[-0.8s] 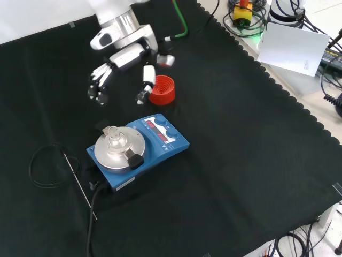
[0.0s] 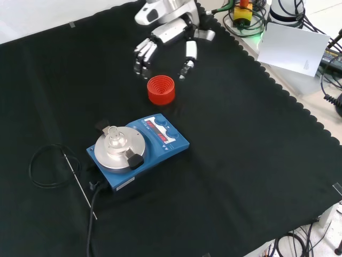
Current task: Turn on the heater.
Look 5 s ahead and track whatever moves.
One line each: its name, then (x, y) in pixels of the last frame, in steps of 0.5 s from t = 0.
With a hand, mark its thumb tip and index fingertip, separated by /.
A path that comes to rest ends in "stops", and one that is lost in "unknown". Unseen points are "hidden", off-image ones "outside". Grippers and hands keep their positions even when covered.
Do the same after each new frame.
white and black robot hand: (181, 78)/(146, 77) (191, 81)/(158, 84) (196, 86)/(167, 93) (199, 93)/(170, 106) (201, 99)/(173, 117) (201, 102)/(174, 121) (201, 104)/(174, 125) (199, 105)/(173, 127) (197, 106)/(172, 128) stops

